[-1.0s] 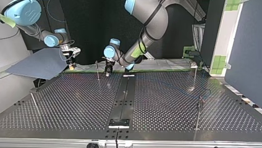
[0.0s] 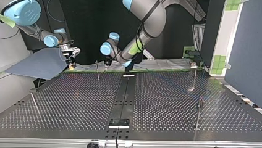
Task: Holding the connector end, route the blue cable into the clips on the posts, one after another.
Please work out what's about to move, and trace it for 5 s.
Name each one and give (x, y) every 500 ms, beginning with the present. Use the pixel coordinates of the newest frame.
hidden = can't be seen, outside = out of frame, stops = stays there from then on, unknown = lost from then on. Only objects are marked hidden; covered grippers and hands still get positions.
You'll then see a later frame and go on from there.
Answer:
robot's left gripper: (106, 66) (102, 63) (104, 56) (100, 57) (100, 58) (101, 58) (102, 57) (102, 56) (101, 59) (101, 58) (104, 55)

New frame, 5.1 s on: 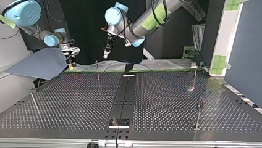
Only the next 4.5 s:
robot's left gripper: (105, 54) (111, 49) (117, 47) (124, 40) (133, 32) (139, 26) stops
robot's right gripper: (73, 66) (73, 66) (71, 65) (69, 66) (66, 68) stops

